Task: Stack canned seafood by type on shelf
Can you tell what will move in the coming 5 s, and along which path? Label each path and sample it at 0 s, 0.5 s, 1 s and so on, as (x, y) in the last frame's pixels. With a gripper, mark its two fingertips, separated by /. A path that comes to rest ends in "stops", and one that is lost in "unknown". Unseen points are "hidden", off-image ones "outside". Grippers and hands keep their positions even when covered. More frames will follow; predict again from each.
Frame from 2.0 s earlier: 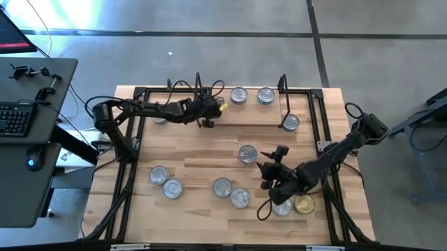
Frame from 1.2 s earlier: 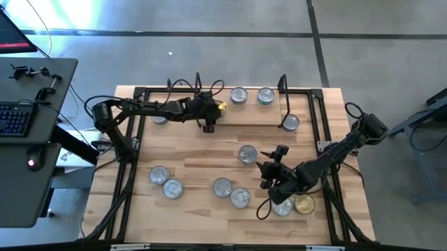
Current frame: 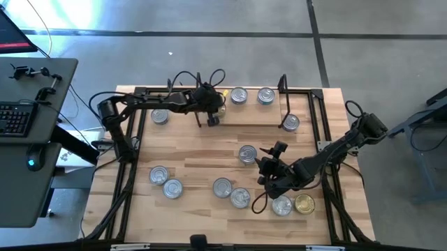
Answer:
gold can: (217, 110) (216, 110) hidden hidden hidden hidden hidden hidden (210, 99) hidden hidden
robot's left gripper: (219, 108)/(219, 108) (222, 102)/(222, 102) (226, 115)/(226, 115) (225, 111)/(225, 111) (218, 107)/(218, 107) (219, 102)/(219, 102) (214, 97)/(214, 97) (217, 98)/(217, 98) (217, 93)/(217, 93) (213, 98)/(213, 98) (213, 94)/(213, 94)

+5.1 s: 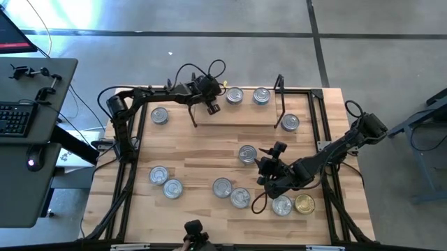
silver can: (247, 155) (247, 155) (247, 155) (247, 155) (247, 155) (247, 155) (247, 154) (251, 153) (255, 148) (256, 131) (260, 117)
robot's left gripper: (214, 95)/(214, 95) (228, 97)/(228, 97) (242, 124)/(242, 124) (242, 152)/(242, 152) (235, 150)/(235, 150) stops
robot's right gripper: (255, 158)/(259, 149) (255, 160)/(259, 151) (259, 165)/(263, 156) (251, 170)/(251, 162) (252, 175)/(252, 167) (249, 176)/(247, 166) (246, 164)/(246, 159) (250, 160)/(250, 160) (255, 158)/(255, 158) (256, 139)/(256, 139) (256, 121)/(256, 121)

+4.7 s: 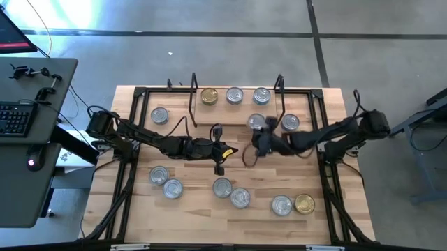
silver can: (256, 122) (262, 113) stops
silver can: (222, 188) (222, 188) (222, 188) (222, 188) (222, 188) (222, 188) (222, 187) (223, 187) (225, 184) (223, 177) (223, 170)
robot's left gripper: (238, 150)/(238, 150) (237, 150)/(237, 150) (237, 151)/(237, 151) (237, 151)/(237, 151) (229, 144)/(229, 144) (225, 170)/(225, 170) (214, 194)/(214, 194) (216, 199)/(213, 203) (220, 191)/(217, 194) (220, 185)/(220, 185) (222, 176)/(222, 176)
robot's right gripper: (254, 129)/(254, 129) (258, 118)/(258, 118) (257, 121)/(258, 119) (253, 127)/(257, 119) (253, 170)/(254, 161) (260, 183)/(261, 174) (240, 202)/(241, 193) (226, 196)/(228, 187) (224, 196)/(226, 187) (225, 192)/(227, 182) (224, 184)/(224, 172)

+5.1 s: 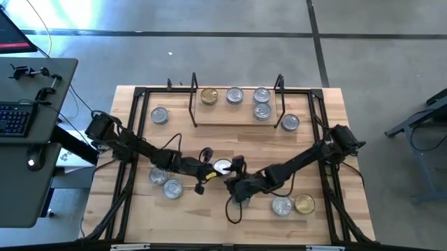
silver can: (223, 168) (225, 168) (227, 154) (230, 137) (232, 124) (235, 115) stops
robot's left gripper: (222, 175)/(222, 175) (223, 174)/(223, 174) (225, 174)/(225, 174) (207, 158)/(207, 158) (195, 164)/(195, 164) (194, 164)/(194, 164) (195, 164)/(195, 164) (195, 165)/(195, 165) (198, 165)/(198, 165) (202, 167)/(202, 167) (202, 169)/(202, 169)
robot's right gripper: (225, 181)/(224, 170) (229, 178)/(227, 167) (226, 176)/(226, 167) (228, 159)/(229, 154) (234, 120)/(235, 115) (234, 120)/(236, 112) (231, 122)/(234, 114) (231, 123)/(235, 114) (266, 203)/(268, 191) (305, 208)/(310, 201) (305, 202)/(306, 201)

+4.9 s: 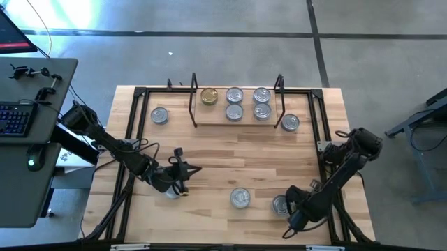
gold can: hidden hidden hidden hidden (259, 170) (250, 167) (249, 166) (246, 165) (236, 166) (233, 166) (231, 167)
robot's left gripper: (202, 168)/(202, 168) (202, 169)/(202, 169) (202, 169)/(202, 169) (202, 171)/(202, 171) (203, 169)/(203, 169) (204, 172)/(204, 172) (204, 172)/(204, 172) (205, 175)/(205, 175) (217, 176)/(217, 180) (220, 168)/(219, 175) (220, 166)/(219, 173)
robot's right gripper: (306, 202)/(306, 201) (298, 180)/(298, 180) (274, 171)/(274, 171) (259, 167)/(259, 167) (270, 176)/(272, 173) (241, 183)/(241, 180) (251, 179)/(251, 171) (249, 173)/(249, 172) (232, 176)/(232, 175) (223, 174)/(223, 174) (221, 174)/(221, 174)

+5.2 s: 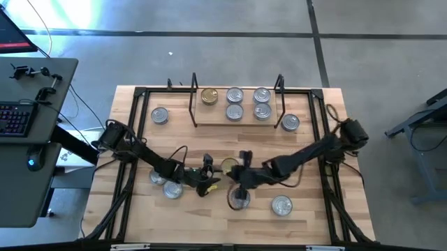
gold can: (230, 167) (233, 164) (232, 164) (229, 166) (227, 169) (226, 172) (226, 170) (220, 164) (211, 151) (210, 130) (209, 114)
robot's left gripper: (222, 172)/(220, 179) (228, 168)/(226, 173) (229, 163)/(226, 170) (226, 177)/(226, 177) (225, 178)/(225, 178) (226, 178)/(224, 184) (223, 176)/(221, 179) (216, 176)/(216, 176) (210, 159)/(210, 159) (214, 130)/(214, 130) (209, 118)/(209, 118)
robot's right gripper: (227, 174)/(227, 174) (241, 194)/(241, 194) (244, 194)/(244, 194) stops

